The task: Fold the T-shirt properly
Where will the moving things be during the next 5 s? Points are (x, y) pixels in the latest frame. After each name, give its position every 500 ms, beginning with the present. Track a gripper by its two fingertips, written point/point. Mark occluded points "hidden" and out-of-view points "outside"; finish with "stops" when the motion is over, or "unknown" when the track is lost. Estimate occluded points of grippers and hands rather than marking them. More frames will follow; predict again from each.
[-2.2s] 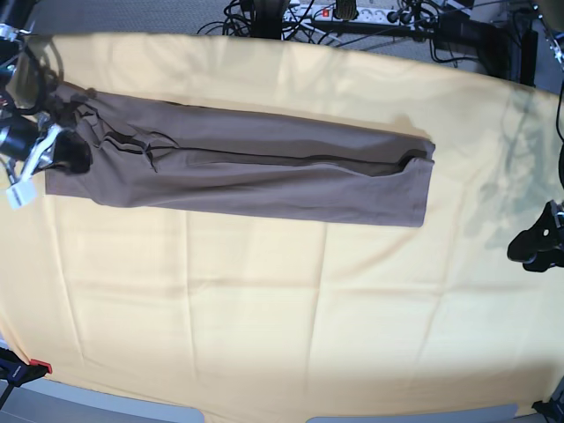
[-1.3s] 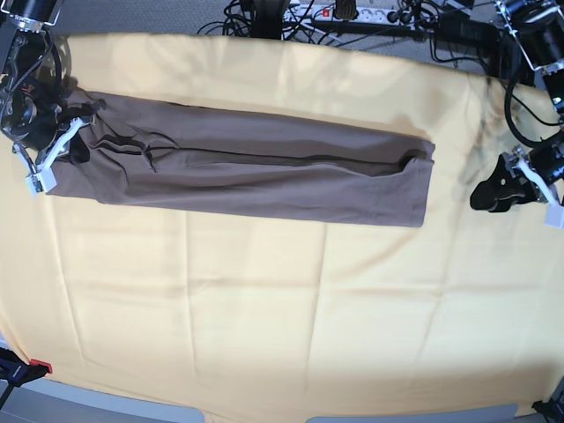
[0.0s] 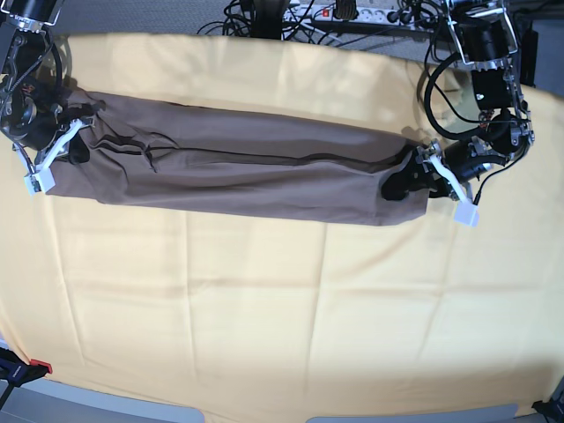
grey-brown T-shirt: (238, 161) (234, 162) (216, 163) (185, 160) (178, 158) stops
robot's left gripper: (400, 200)/(387, 198) (391, 221)/(390, 220) (348, 223)/(347, 222) (277, 224)/(276, 223) (255, 222)/(243, 213) (241, 207)/(236, 196) (308, 247)/(308, 247) (251, 202)/(250, 202) (195, 172)/(194, 171) (278, 206)/(278, 206) (370, 201)/(370, 201)
robot's right gripper: (90, 157)/(89, 157) (91, 157)/(90, 158) (91, 157)/(90, 157) (92, 156)/(91, 156) (89, 156)/(88, 157) (90, 156)/(89, 157) (90, 156)/(89, 157) (90, 156)/(89, 157) (92, 165)/(91, 166) (27, 193)/(3, 194) (56, 141)/(35, 136)

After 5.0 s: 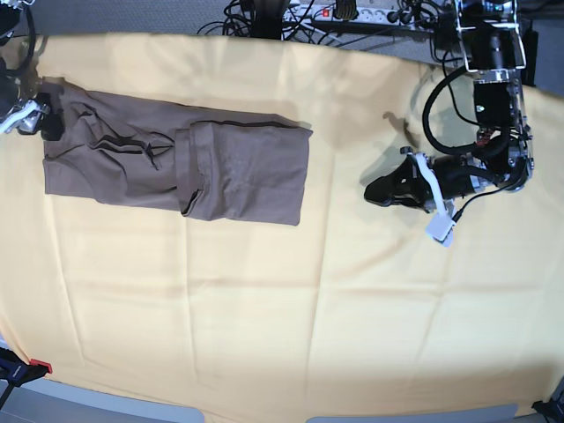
grey-brown T-shirt: (176, 157) (176, 157) (164, 155) (152, 152) (151, 164) (192, 167) (207, 167) stops
robot's left gripper: (370, 201)/(370, 201) (417, 213)/(417, 213) stops
robot's right gripper: (56, 141)/(35, 136) (64, 150)/(50, 143) (92, 138)/(87, 137) (59, 146)/(57, 147) (73, 176)/(71, 178) (191, 189)/(188, 192) (290, 171)/(261, 211) (201, 177)/(190, 191) (254, 95)/(235, 127) (220, 112)/(197, 141) (216, 118)/(214, 120)

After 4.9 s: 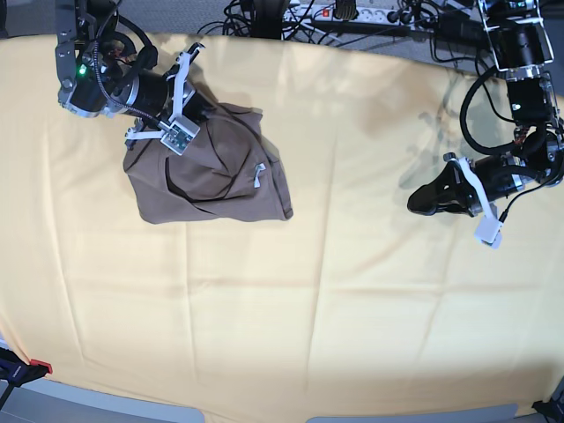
grey-brown T-shirt: (207, 165) (206, 160) (210, 157) (211, 158) (211, 158) (211, 157) (212, 158) (213, 161) (213, 166) (209, 189) (214, 199)
robot's left gripper: (414, 212)/(414, 211) (414, 212)/(414, 211) (414, 212)/(414, 211) (420, 223)/(420, 222) (363, 178)/(363, 177) (261, 94)/(261, 94) (213, 84)/(213, 83) (220, 117)/(220, 116) (260, 143)/(260, 143) (262, 221)/(261, 220) (272, 263)/(272, 263)
robot's right gripper: (219, 109)/(212, 118) (253, 111)/(252, 114) (282, 104)/(280, 107) (311, 101)/(288, 153) (193, 232)/(192, 234) (159, 249)/(158, 250) (169, 219)/(168, 220) (164, 203)/(163, 203) (162, 176)/(162, 176) (165, 148)/(165, 149) (142, 151)/(142, 151)

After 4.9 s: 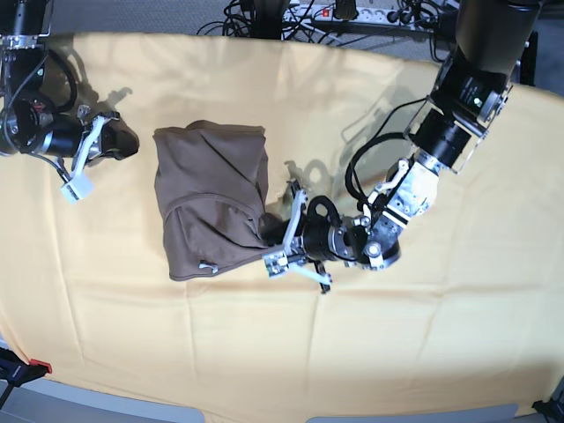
grey-brown T-shirt: (213, 199) (215, 197) (224, 186) stops
robot's left gripper: (269, 251)/(269, 250) (287, 258)/(287, 258) (319, 290)/(319, 290) (316, 234)/(316, 234) (294, 160)/(294, 159) (269, 173)/(269, 172) (270, 170)/(270, 169) (270, 154)/(270, 154) stops
robot's right gripper: (139, 149)/(138, 150) (155, 161)/(154, 161) (189, 138)/(188, 139) (173, 196)/(172, 196) (200, 207)/(200, 208) (215, 224)/(215, 225) (224, 219)/(223, 220) (238, 234)/(237, 235) (204, 243)/(203, 244) (256, 205)/(256, 206) (270, 184)/(270, 185)

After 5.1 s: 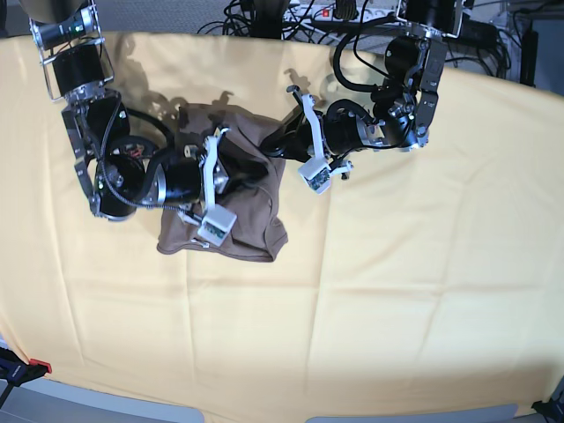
robot's left gripper: (267, 155)/(266, 155) (267, 155)/(266, 154) (266, 144)/(265, 144) (265, 139)/(264, 138) (345, 154)/(345, 154) (403, 121)/(403, 121) (402, 29)/(402, 29) outside outside outside (360, 26)/(360, 26)
robot's right gripper: (268, 174)/(267, 175) (253, 187)/(253, 188) (227, 228)/(226, 229) (220, 256)/(219, 257) (118, 227)/(117, 228) (50, 118)/(49, 118) (56, 24)/(55, 25) outside outside outside (186, 8)/(185, 8)

